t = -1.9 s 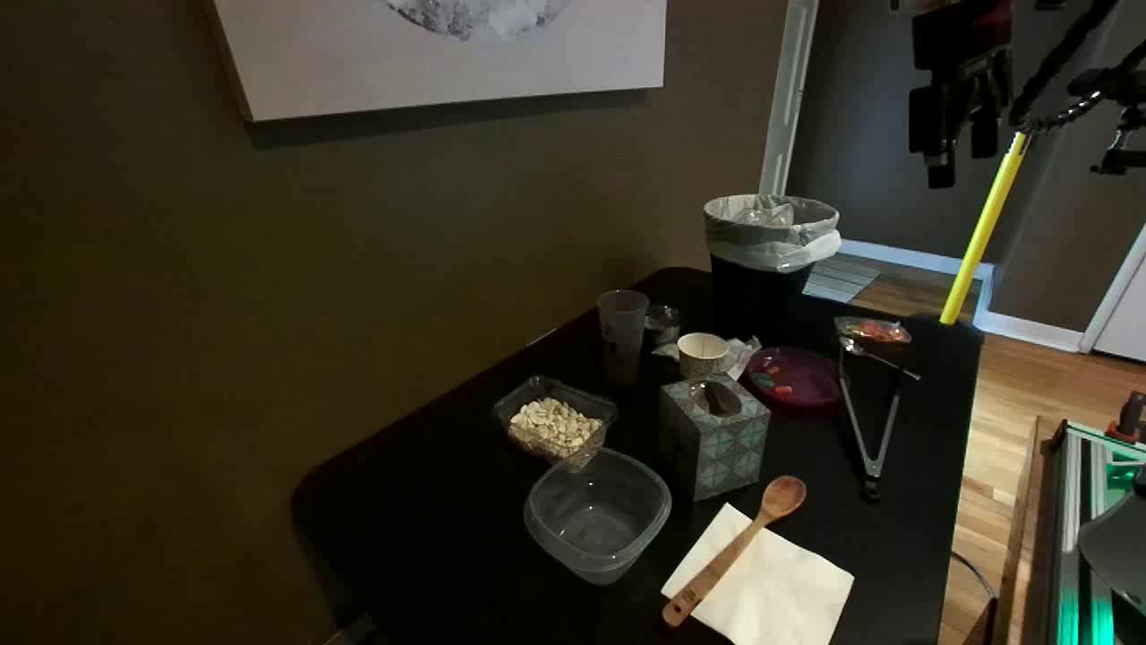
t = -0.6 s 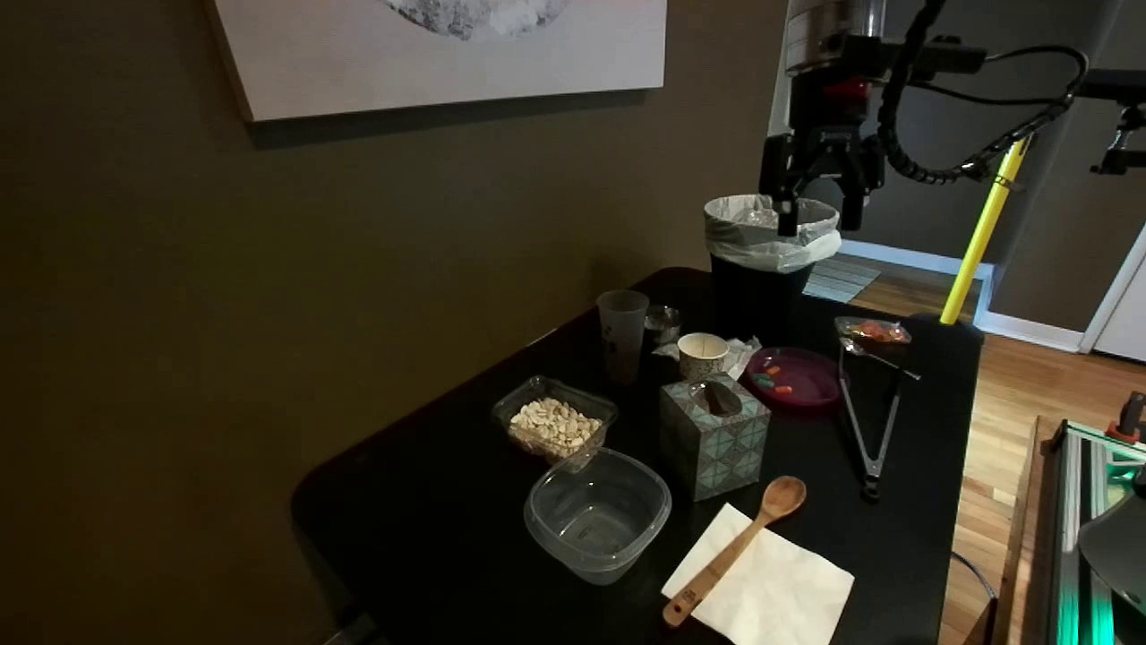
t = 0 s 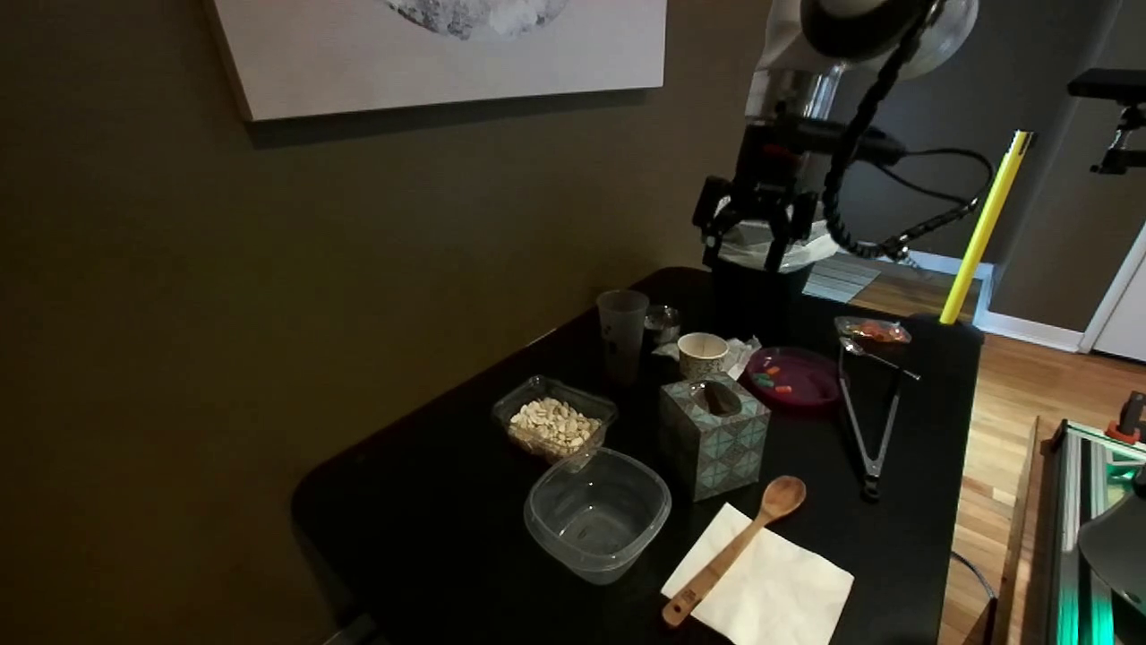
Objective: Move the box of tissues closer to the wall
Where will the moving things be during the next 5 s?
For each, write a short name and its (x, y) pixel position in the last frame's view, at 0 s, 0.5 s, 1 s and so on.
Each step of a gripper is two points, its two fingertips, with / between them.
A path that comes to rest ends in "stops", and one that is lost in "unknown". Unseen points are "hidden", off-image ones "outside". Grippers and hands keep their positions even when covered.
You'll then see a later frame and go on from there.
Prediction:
teal patterned tissue box: (714, 435) (714, 435) (714, 435) (714, 435) (709, 433) (698, 429) (690, 395) (654, 308) (637, 272) (618, 229) (579, 196)
gripper: (769, 270)/(712, 267) (762, 380)/(706, 385) (780, 408)/(723, 411) (784, 391)/(729, 398) (758, 391)/(719, 399) (743, 406)/(734, 409) (734, 382)/(730, 383) (699, 295)/(696, 295) (682, 257)/(679, 257) (672, 228)/(668, 229) (602, 140)/(599, 141)

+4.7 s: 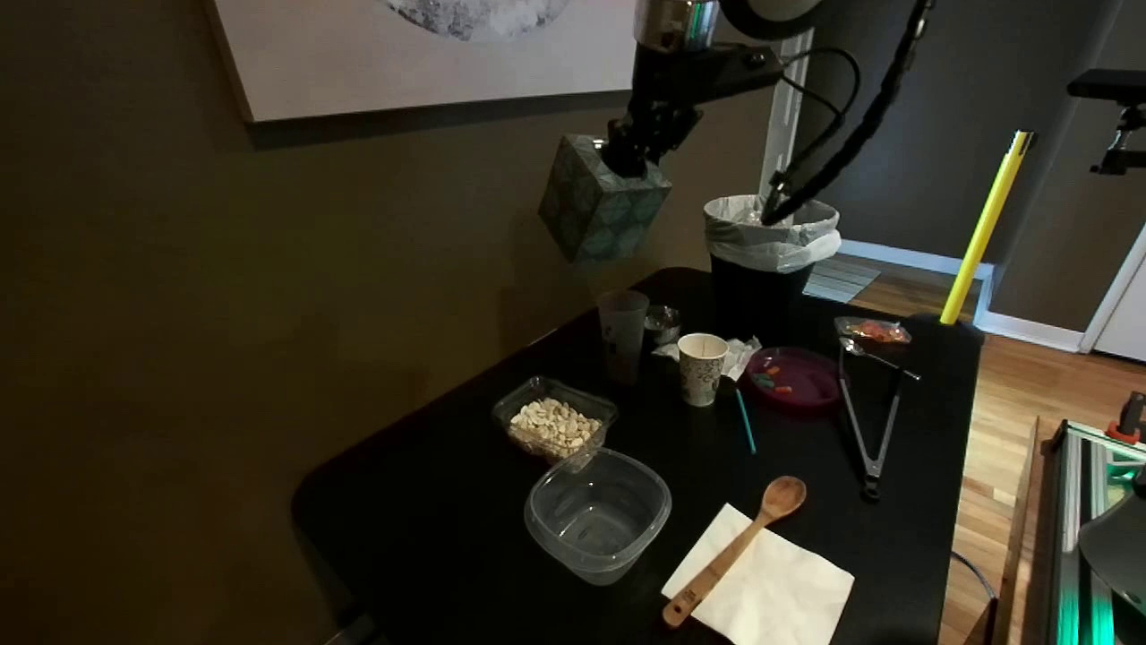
teal patterned tissue box: (603, 197) (558, 194) (512, 192) (462, 302) (449, 344) (444, 369) (458, 414) (483, 422) (494, 417) (481, 409) (475, 398)
clear container of oats: (555, 421) (555, 421) (555, 421) (555, 421) (555, 421) (555, 421) (556, 421) (561, 418) (572, 411) stops
gripper: (649, 179)/(646, 180) (575, 135)/(572, 136) (560, 155)/(558, 157) (507, 259)/(504, 262) (491, 295)/(489, 297) (486, 331)/(484, 333) (499, 368)/(496, 370) (517, 376)/(514, 378) (534, 367)/(532, 369) (515, 362)/(512, 364) (511, 357)/(509, 359)

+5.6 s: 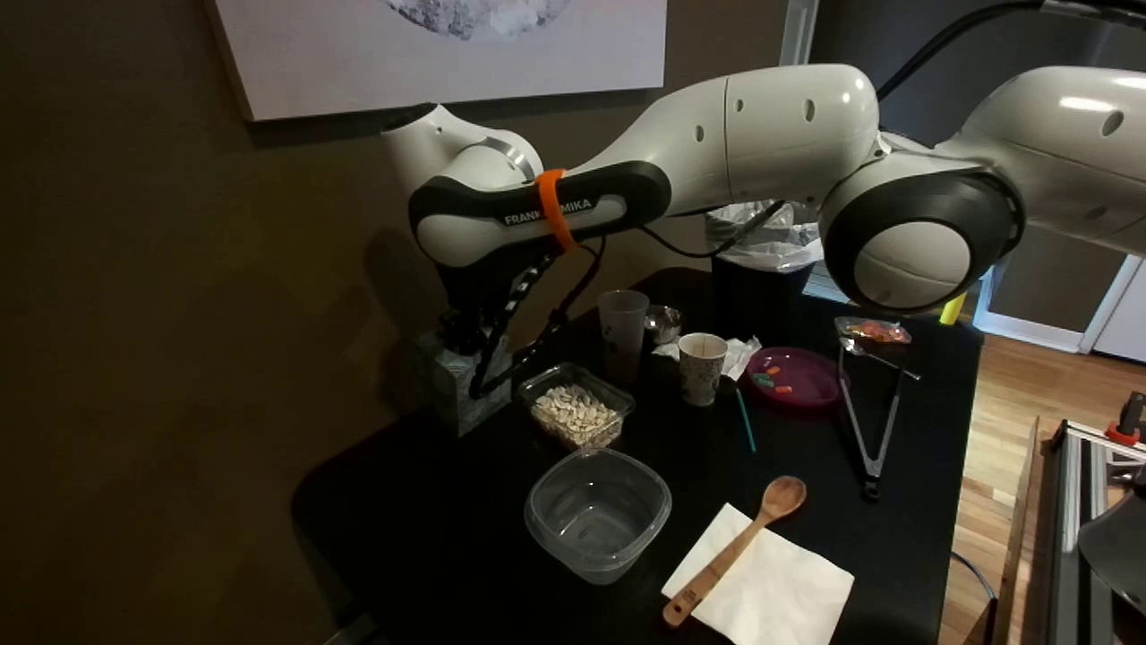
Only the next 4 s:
teal patterned tissue box: (464, 378) (467, 394) (481, 411) (487, 416) stops
gripper: (495, 334)/(493, 336) (494, 348)/(492, 351) (515, 364)/(513, 366) (517, 367)/(513, 370) (523, 356)/(497, 379) (503, 325)/(461, 355) (453, 315)/(409, 349) (434, 342)/(377, 373) (435, 339)/(379, 370)

